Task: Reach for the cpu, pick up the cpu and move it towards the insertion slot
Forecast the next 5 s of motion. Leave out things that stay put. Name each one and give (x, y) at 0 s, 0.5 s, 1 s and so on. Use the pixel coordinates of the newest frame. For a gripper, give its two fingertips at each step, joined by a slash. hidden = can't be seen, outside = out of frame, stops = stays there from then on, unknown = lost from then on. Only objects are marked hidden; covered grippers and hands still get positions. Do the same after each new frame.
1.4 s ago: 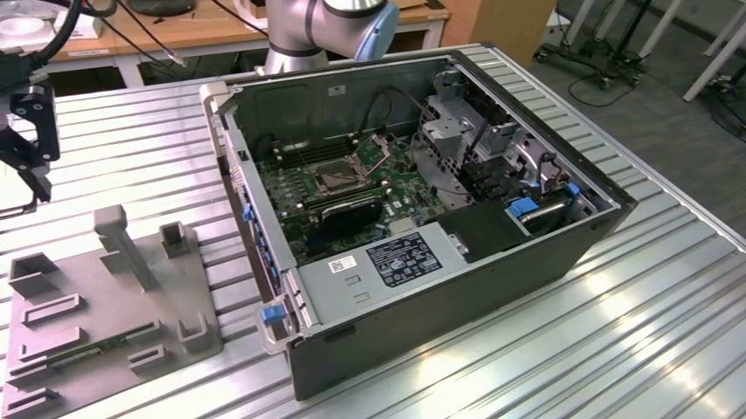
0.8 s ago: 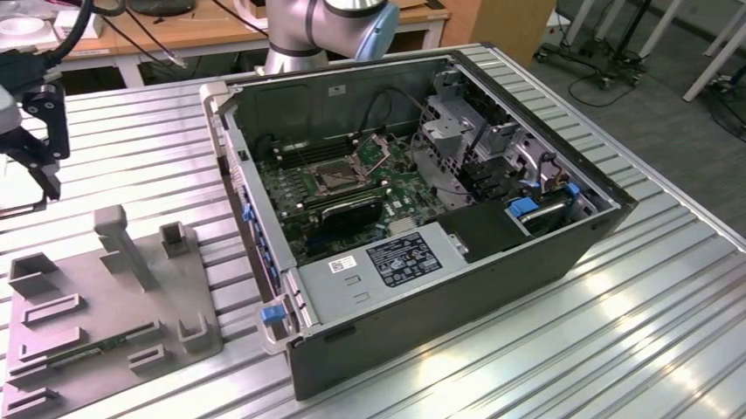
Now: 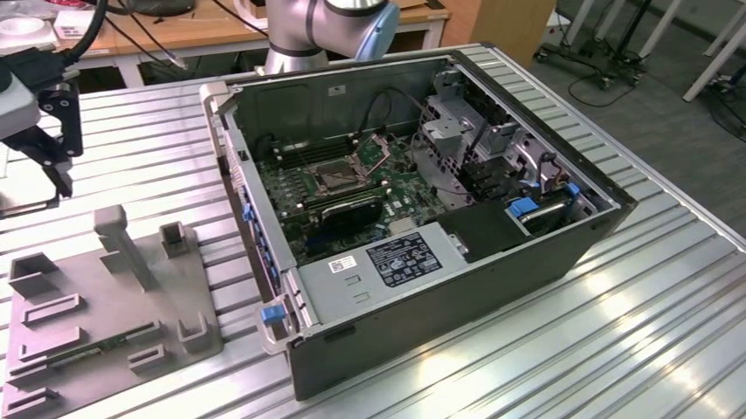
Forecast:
square silver CPU chip: (26, 192) (34, 191) (43, 190) (51, 189) (53, 188) (55, 187) (56, 186) (58, 186) (59, 185) (61, 185) (65, 184)
gripper: (67, 190)/(5, 202) (75, 188)/(14, 200) (83, 186)/(23, 198) (91, 184)/(32, 197) (98, 183)/(39, 195) (98, 183)/(40, 195) (97, 182)/(38, 194) (96, 181)/(37, 193) (96, 181)/(37, 193) (100, 180)/(42, 192) (104, 179)/(46, 191)

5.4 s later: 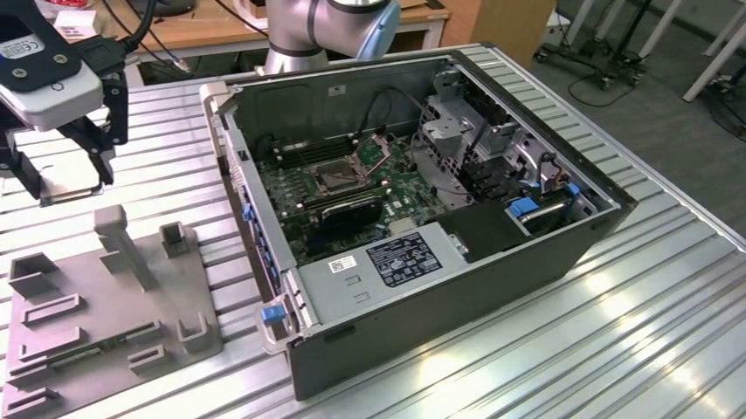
square silver CPU chip: (69, 183) (72, 182) (76, 181) (80, 180) (83, 179) (85, 179) (87, 178) (90, 178) (92, 177) stops
gripper: (108, 178)/(50, 190) (111, 178)/(53, 189) (115, 177)/(57, 188) (117, 176)/(60, 188) (120, 176)/(63, 187) (121, 175)/(65, 187) (124, 175)/(67, 186) (127, 174)/(71, 186) (129, 174)/(73, 186) stops

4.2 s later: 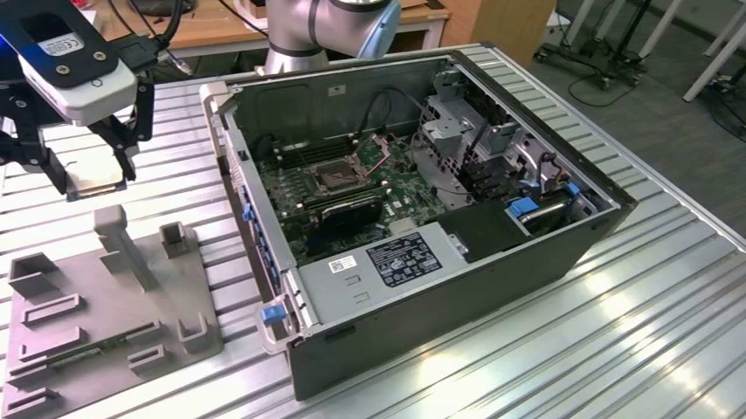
square silver CPU chip: (93, 177) (96, 176) (99, 176) (102, 175) (104, 175) (107, 174) (110, 174) (113, 173) (116, 172) stops
gripper: (130, 174)/(74, 185) (133, 174)/(77, 185) (135, 173)/(79, 185) (136, 173)/(81, 184) (139, 172)/(84, 184) (143, 172)/(89, 183) (146, 171)/(92, 182) (149, 170)/(95, 181) stops

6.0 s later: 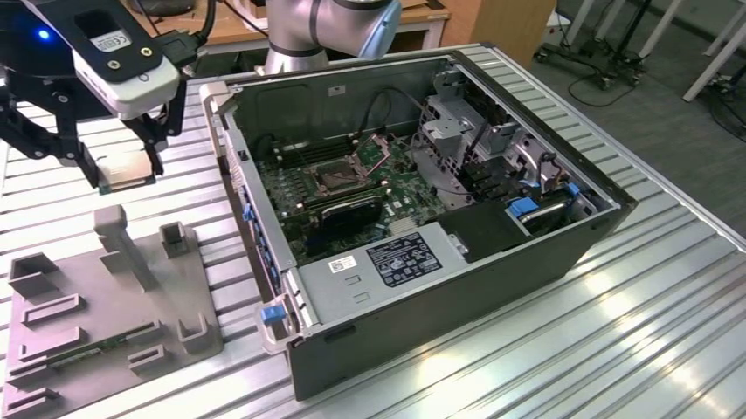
square silver CPU chip: (125, 171) (126, 170) (128, 170) (129, 170) (131, 170) (132, 169) (134, 169) (135, 169) stops

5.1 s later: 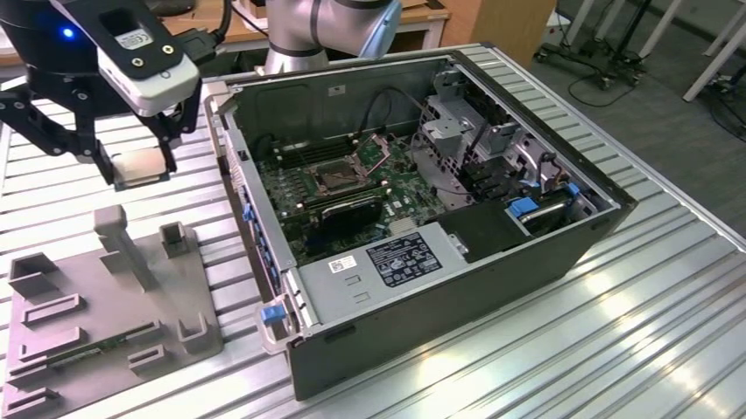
square silver CPU chip: (140, 168) (141, 168) (142, 167) (144, 167) (145, 167) (147, 167) (150, 166) (152, 166) (155, 165) stops
gripper: (170, 166)/(119, 177) (172, 166)/(120, 176) (173, 166)/(121, 176) (174, 165)/(122, 176) (175, 165)/(123, 176) (176, 165)/(125, 175) (179, 164)/(128, 174) (182, 164)/(131, 174) (184, 163)/(134, 173) stops

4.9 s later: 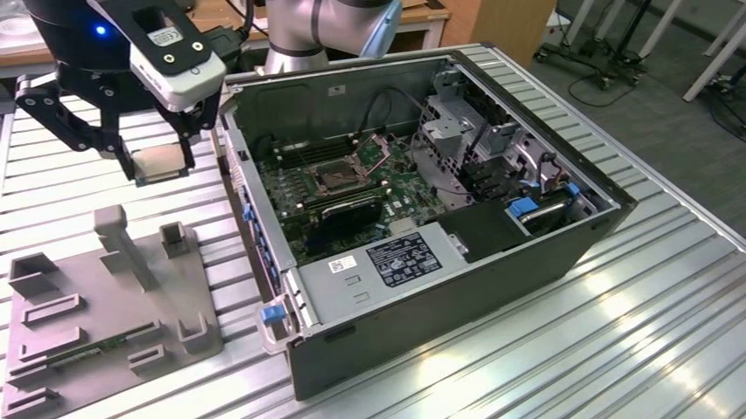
square silver CPU chip: (160, 164) (164, 163) (169, 162) (174, 161) (179, 160) (182, 159) (184, 159) (187, 158) (190, 157) stops
gripper: (188, 162)/(138, 172) (193, 161)/(143, 171) (198, 160)/(149, 170) (202, 159)/(153, 169) (206, 159)/(157, 168) (209, 158)/(161, 168) (212, 157)/(164, 167) (215, 157)/(167, 166) (217, 156)/(170, 166) (220, 156)/(173, 165) (223, 155)/(176, 165)

